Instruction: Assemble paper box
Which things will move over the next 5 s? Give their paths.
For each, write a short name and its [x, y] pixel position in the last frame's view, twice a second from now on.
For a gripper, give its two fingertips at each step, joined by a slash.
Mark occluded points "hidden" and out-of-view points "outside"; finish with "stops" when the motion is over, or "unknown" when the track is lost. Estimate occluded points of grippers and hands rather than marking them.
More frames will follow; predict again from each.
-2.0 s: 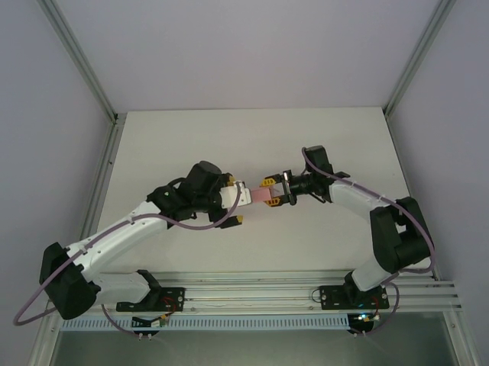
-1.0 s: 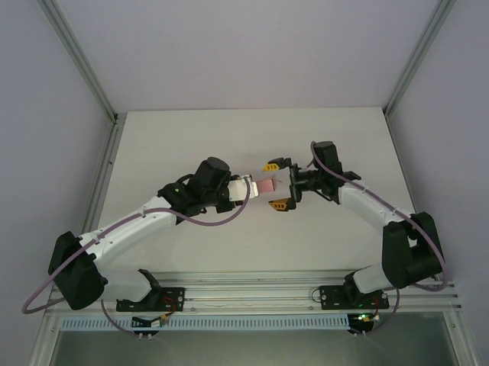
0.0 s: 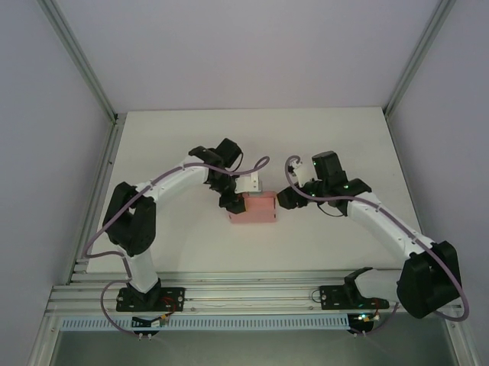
robot's left gripper: [245, 201]/[244, 209] [245, 202]/[244, 210] [245, 201]/[244, 209] [246, 189]/[247, 210] [228, 184]/[236, 204] [224, 186]/[231, 196] [224, 188]/[228, 194] [226, 191]/[226, 191] stops
robot's right gripper: [277, 196]/[287, 189] [275, 197]/[280, 193] [276, 195]/[277, 194] [277, 195]/[277, 195] [276, 196]/[276, 196] [276, 195]/[276, 195] [277, 195]/[277, 195] [276, 196]/[276, 196] [275, 190]/[275, 190] stops

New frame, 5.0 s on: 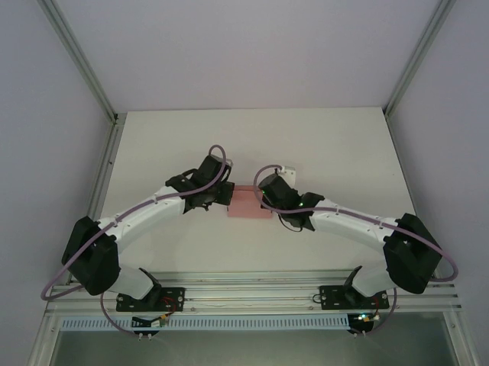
robot's left gripper: [227, 190]/[227, 190] [228, 197]/[228, 197] [225, 200]/[230, 201] [214, 196]/[232, 200] [203, 195]/[224, 188] [214, 200]/[228, 193] [218, 199]/[229, 193] [220, 197]/[231, 194] [221, 197]/[231, 194] stops
robot's right gripper: [272, 191]/[272, 191] [272, 192]/[272, 192] [272, 196]/[272, 196] [269, 195]/[269, 195] [268, 195]/[268, 195] [268, 195]/[268, 195] [261, 205]/[275, 204] [260, 198]/[285, 198] [269, 198]/[279, 199] [268, 195]/[270, 196] [265, 195]/[271, 195]

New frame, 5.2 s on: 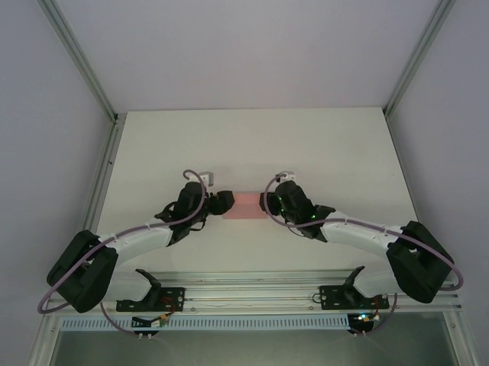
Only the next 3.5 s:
pink paper box: [245, 206] [244, 206] [244, 206] [254, 191] [262, 180] [261, 187] stops
robot's left gripper: [218, 194]/[231, 194] [183, 174]/[211, 170] [151, 197]/[179, 189] [146, 197]/[175, 188] [145, 197]/[174, 188] [142, 193]/[171, 183] [137, 198]/[162, 189] [150, 182]/[176, 178]
robot's right gripper: [263, 194]/[274, 194] [243, 204]/[260, 184] [246, 210]/[246, 189] [253, 190]/[254, 179] [263, 184]/[265, 170] [261, 195]/[273, 167] [319, 183]/[345, 183] [328, 169]/[354, 173]

